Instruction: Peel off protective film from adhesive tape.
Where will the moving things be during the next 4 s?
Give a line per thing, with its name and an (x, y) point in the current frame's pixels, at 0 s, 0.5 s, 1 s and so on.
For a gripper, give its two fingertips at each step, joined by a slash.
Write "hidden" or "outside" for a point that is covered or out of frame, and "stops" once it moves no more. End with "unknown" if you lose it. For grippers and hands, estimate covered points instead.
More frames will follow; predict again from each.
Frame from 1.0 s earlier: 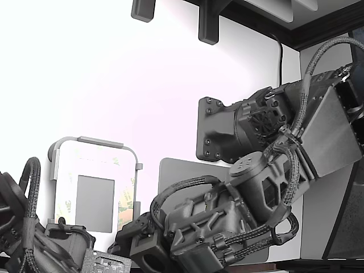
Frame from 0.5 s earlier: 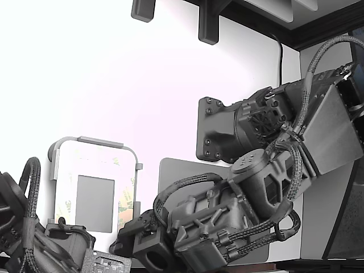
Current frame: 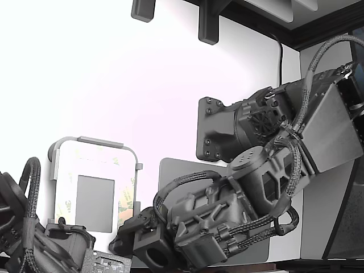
right gripper: (110, 244)/(109, 247) (108, 242)/(107, 246) (107, 241)/(106, 244) (108, 234)/(106, 239) (123, 212)/(120, 223) (159, 173)/(157, 180) (176, 92)/(170, 114) (175, 69)/(169, 95) (172, 72)/(167, 97)

